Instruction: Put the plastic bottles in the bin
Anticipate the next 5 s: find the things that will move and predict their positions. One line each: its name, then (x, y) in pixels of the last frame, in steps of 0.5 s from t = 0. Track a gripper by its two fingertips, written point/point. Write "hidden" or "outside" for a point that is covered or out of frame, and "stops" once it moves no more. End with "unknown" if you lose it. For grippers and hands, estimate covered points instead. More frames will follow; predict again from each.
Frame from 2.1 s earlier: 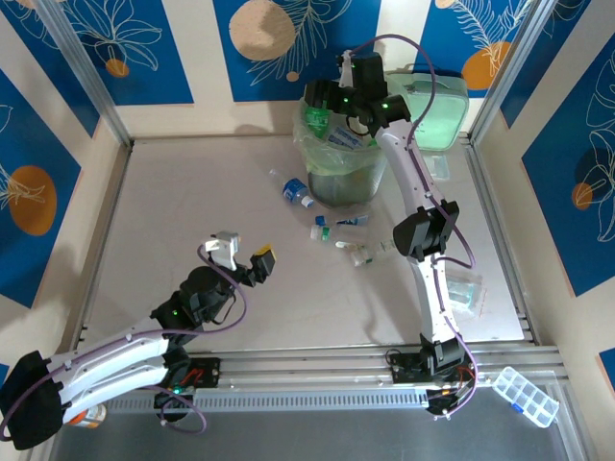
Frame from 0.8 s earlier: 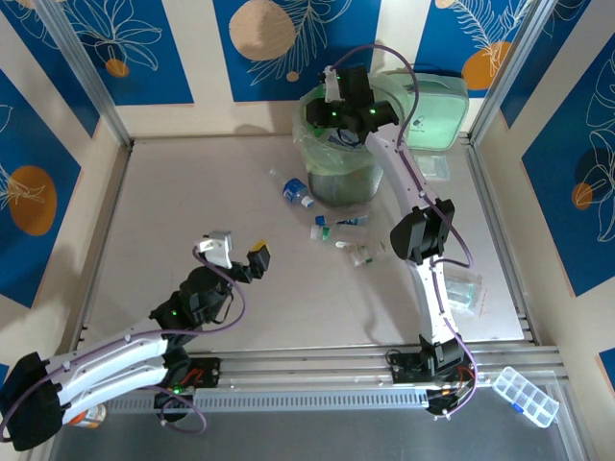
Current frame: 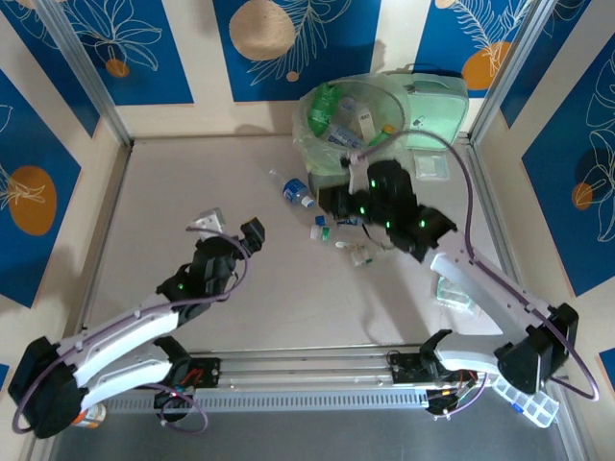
blue-label bottle with white cap: (291, 187) (291, 187) (291, 187) (284, 196) (276, 204) (272, 217) (274, 236) (276, 252) (287, 257) (291, 258) (292, 258)
robot's left gripper: (221, 230)/(252, 220) (262, 214)/(284, 196) (272, 199)/(293, 180) (271, 195)/(293, 176) (273, 194)/(286, 181) (249, 216)/(263, 203) (255, 242)/(269, 241) (273, 238)/(282, 241) (284, 238)/(289, 244) (294, 242)/(297, 249) (290, 240)/(293, 250)
robot's right gripper: (320, 190)/(327, 188) (348, 239)/(362, 238) (359, 231)/(373, 230) (359, 231)/(373, 230) (361, 230)/(374, 230) (360, 231)/(372, 230) (338, 242)/(350, 240) (302, 261)/(317, 249) (289, 272)/(301, 258) (289, 270)/(295, 258) (290, 269)/(293, 259)

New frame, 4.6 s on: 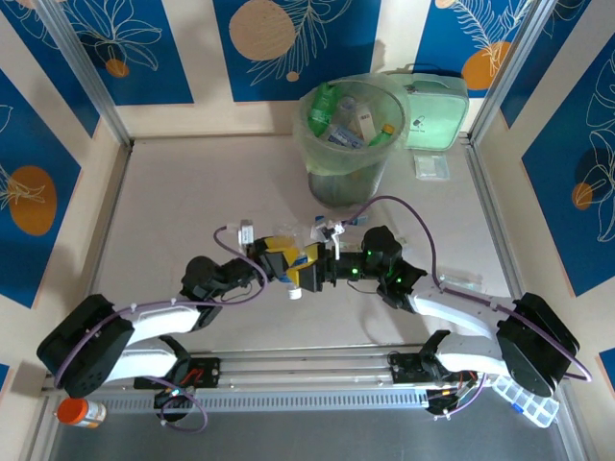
blue-label bottle with white cap: (291, 258) (292, 258) (292, 261) (292, 260) (304, 244) (328, 185) (369, 85) (365, 100) (360, 116) (360, 124) (366, 122)
robot's left gripper: (293, 241)/(296, 249) (292, 240)/(294, 250) (295, 243)/(298, 253) (295, 242)/(299, 259) (223, 228)/(241, 235) (211, 249)/(237, 242) stops
robot's right gripper: (288, 271)/(295, 257) (291, 269)/(294, 260) (291, 271)/(295, 261) (292, 268)/(295, 260) (299, 258)/(309, 249) (317, 208)/(334, 198) (359, 91)/(379, 89) (361, 101)/(380, 99) (363, 107)/(378, 115) (357, 109)/(380, 126) (375, 107)/(385, 113)

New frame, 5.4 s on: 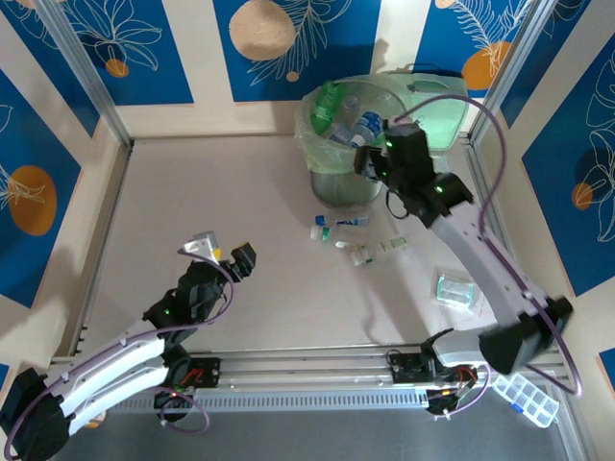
clear bottle with white label: (380, 251) (380, 251) (380, 251) (380, 253) (386, 245) (393, 237) (378, 162) (362, 87) (327, 102) (314, 109) (315, 112)
robot's right gripper: (365, 154)/(384, 156) (398, 217)/(414, 230) (397, 237)/(411, 266) (389, 237)/(399, 262) (393, 243)/(400, 261) (403, 222)/(412, 238) (396, 126)/(414, 132) (354, 78)/(374, 76) (314, 96)/(331, 89) (309, 118)/(325, 111) (306, 119)/(330, 108)

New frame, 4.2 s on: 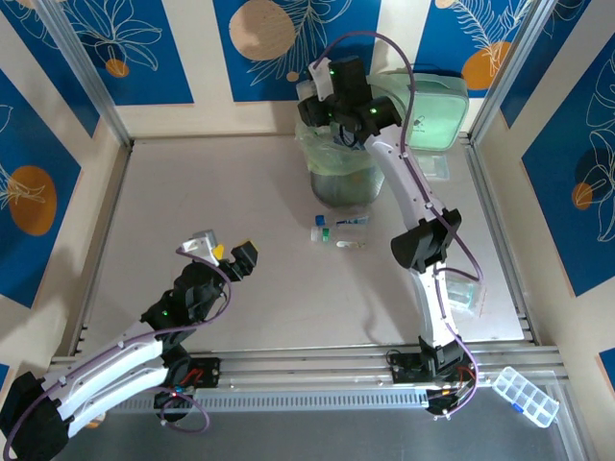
clear bottle with green neck band: (339, 235) (339, 235) (339, 235) (339, 235) (339, 235) (339, 235) (339, 235) (339, 235) (339, 239) (330, 241) (322, 240)
robot's left gripper: (223, 245)/(249, 241) (223, 245)/(249, 241) (224, 246)/(250, 242) (238, 246)/(265, 243) (283, 230)/(311, 237) (322, 228)/(345, 244) (331, 224)/(351, 243) (331, 230)/(349, 249) (334, 240)/(347, 255) (330, 249)/(337, 258) (304, 245)/(314, 252)
robot's right gripper: (307, 108)/(324, 100) (309, 119)/(325, 112) (310, 110)/(333, 101) (311, 140)/(339, 127) (348, 231)/(372, 227) (391, 225)/(413, 226) (401, 220)/(422, 226) (396, 221)/(416, 227) (393, 221)/(413, 226) (394, 221)/(413, 226) (382, 222)/(402, 226)

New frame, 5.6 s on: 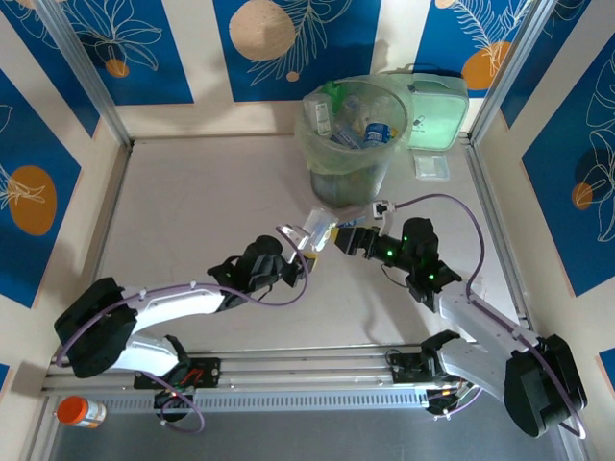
clear bottle with green neck band: (313, 237) (322, 244) (324, 242) (339, 226) (356, 180) (376, 115) (363, 120) (351, 121) (348, 121) (346, 122) (343, 121)
robot's left gripper: (303, 249)/(312, 256) (312, 256)/(321, 264) (307, 250)/(326, 266) (237, 229)/(267, 235) (224, 240)/(254, 243) (227, 241)/(257, 244) stops
robot's right gripper: (333, 230)/(349, 230) (324, 233)/(333, 234) (327, 230)/(336, 231) (339, 227)/(349, 226) (362, 156)/(377, 157) (392, 87)/(407, 94) (366, 102)/(380, 110) (346, 119)/(362, 122) (327, 130)/(353, 126) (343, 119)/(358, 117) (339, 110)/(348, 109)

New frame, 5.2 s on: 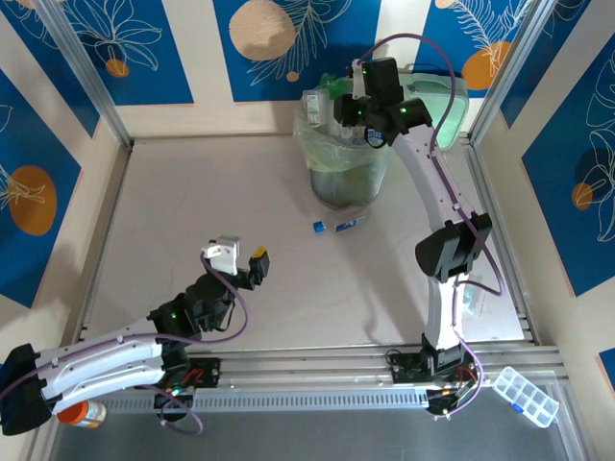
clear bottle with blue cap: (341, 220) (341, 220) (341, 220) (341, 220) (343, 221) (356, 227) (375, 224) (390, 199) (394, 91) (377, 106) (363, 117)
robot's left gripper: (231, 241)/(261, 246) (231, 241)/(261, 246) (231, 241)/(261, 246) (230, 240)/(260, 245) (225, 239)/(255, 243) (200, 244)/(227, 243) (208, 245)/(236, 245) (211, 245)/(239, 246) (222, 245)/(250, 249) (226, 246)/(254, 251) (227, 246)/(255, 251)
robot's right gripper: (339, 110)/(348, 109) (349, 118)/(369, 119) (368, 231)/(380, 240) (337, 210)/(353, 235) (337, 210)/(347, 234) (348, 220)/(354, 233) (370, 224)/(379, 237) (379, 199)/(394, 205) (382, 98)/(400, 99) (359, 113)/(374, 113) (351, 123)/(379, 124)

